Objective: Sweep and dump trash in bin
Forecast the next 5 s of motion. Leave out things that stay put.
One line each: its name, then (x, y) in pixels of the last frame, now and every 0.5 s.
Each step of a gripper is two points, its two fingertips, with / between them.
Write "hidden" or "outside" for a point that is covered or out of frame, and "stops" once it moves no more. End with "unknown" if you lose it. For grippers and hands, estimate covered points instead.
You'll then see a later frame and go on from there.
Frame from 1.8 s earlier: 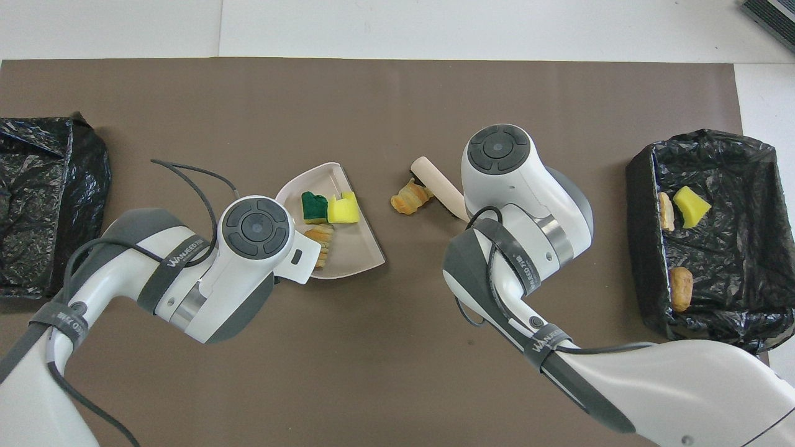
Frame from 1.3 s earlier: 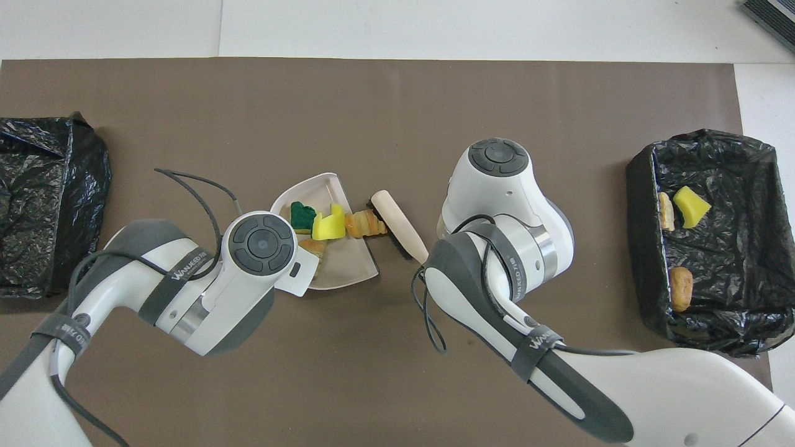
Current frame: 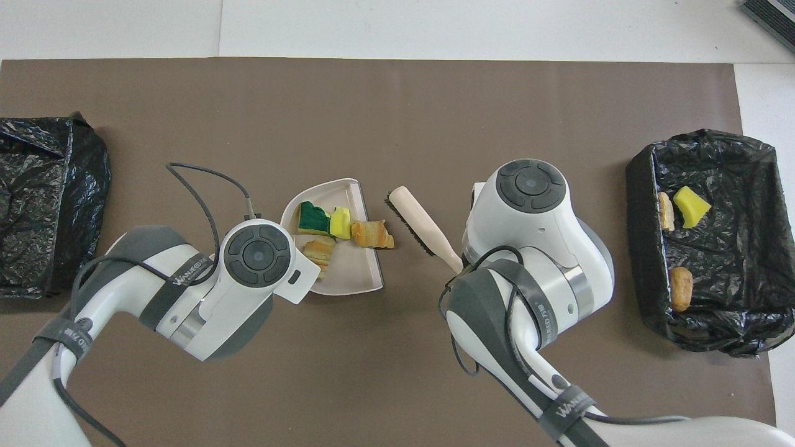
beige dustpan: (322, 242) (320, 247) (315, 248) (302, 244) (304, 248) (296, 246) (292, 247) (299, 252) (291, 252) (218, 224) (138, 199)
beige hand brush: (446, 250) (410, 281) (413, 285) (445, 284) (434, 293) (408, 294) (363, 298) (352, 300) (390, 315) (414, 354) (428, 386)
green-topped sponge piece: (313, 219) (310, 221) (310, 222) (301, 217) (304, 219) (294, 219) (290, 220) (302, 225) (296, 225) (222, 196) (141, 171)
yellow sponge piece: (340, 223) (335, 228) (335, 232) (324, 231) (327, 235) (318, 234) (313, 234) (316, 245) (318, 246) (244, 217) (162, 191)
striped bread roll: (318, 255) (314, 259) (309, 260) (294, 255) (294, 259) (288, 257) (285, 260) (293, 267) (284, 266) (215, 243) (139, 223)
croissant piece: (371, 235) (357, 243) (362, 250) (364, 252) (373, 258) (364, 259) (324, 260) (317, 281) (312, 279) (246, 252) (171, 228)
robot's left gripper: (260, 260)/(257, 244) (257, 259)/(256, 243) (251, 254)/(251, 239) (238, 241)/(240, 226) (236, 239)/(239, 224) (230, 242)/(232, 226) (226, 249)/(227, 233) (235, 251)/(237, 235) (229, 246)/(232, 231) (186, 229)/(188, 213) (65, 218)/(61, 201)
robot's right gripper: (475, 275)/(465, 284) (434, 312)/(424, 318) (433, 320)/(421, 327) (473, 321)/(460, 326) (456, 323)/(444, 328) (427, 325)/(416, 329) (378, 339)/(366, 342) (363, 342)/(350, 344) (407, 361)/(393, 363) (456, 420)/(441, 421) (438, 427)/(425, 428)

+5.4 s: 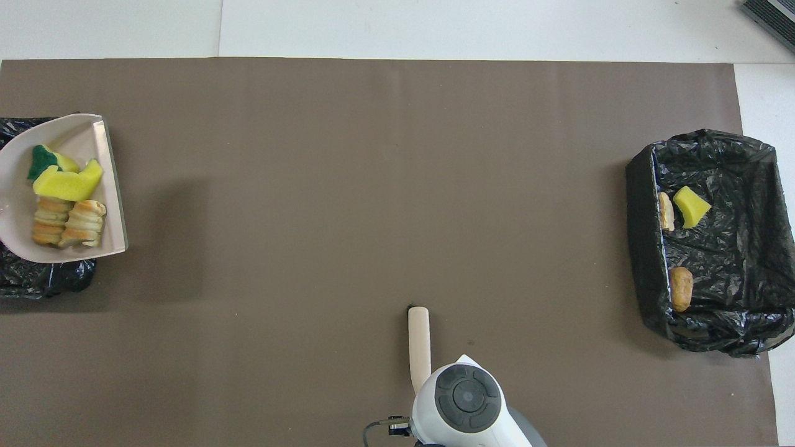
beige dustpan: (47, 191) (4, 194) hidden (1, 192) hidden hidden (12, 171) (92, 162) (239, 149) (309, 156) (361, 169)
beige hand brush: (422, 389) (417, 384) (413, 378) (409, 373) stops
green-topped sponge piece: (48, 163) hidden hidden hidden (14, 201) (14, 200) hidden (15, 199) stops
yellow sponge piece: (70, 183) hidden hidden hidden (21, 219) (24, 217) hidden (26, 216) stops
croissant piece: (83, 223) (0, 220) hidden hidden (1, 245) (4, 248) stops
robot's left gripper: outside outside outside outside outside outside outside (3, 169)/(2, 149) (178, 188)/(168, 174) (281, 211)/(268, 202) (362, 232)/(347, 230)
robot's right gripper: (430, 428)/(417, 429) (426, 423)/(412, 424) (421, 419)/(408, 420) (414, 415)/(401, 416) (420, 411)/(384, 412) (426, 394)/(377, 397) (468, 318)/(420, 319) (513, 273)/(462, 273) (620, 228)/(566, 220) (765, 229)/(697, 223) (765, 235)/(697, 232)

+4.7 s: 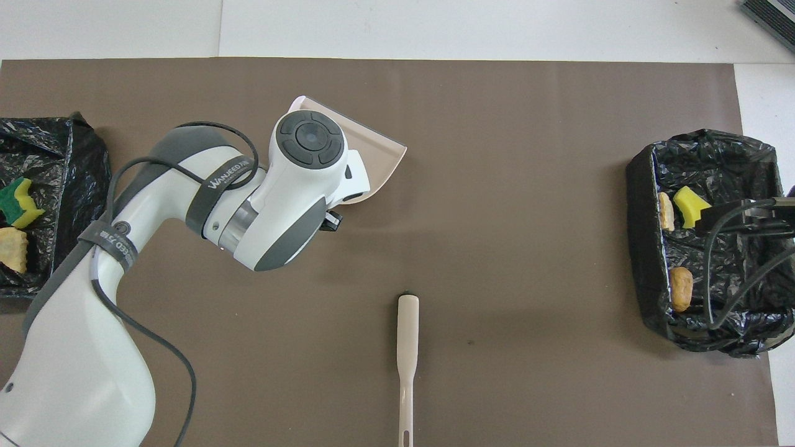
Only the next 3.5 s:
beige dustpan: (335, 159) (376, 175) (390, 173) (398, 173) stops
robot's left gripper: (310, 221)/(295, 214) (382, 225)/(366, 225) (404, 217)/(389, 219) (408, 224)/(392, 224) (412, 223)/(384, 222) (338, 188)/(286, 189) (238, 173)/(180, 171) (108, 178)/(42, 172)
robot's right gripper: (768, 231)/(700, 228) (764, 235)/(696, 232) (794, 244)/(721, 241) (792, 240)/(721, 236) (784, 244)/(713, 241) stops

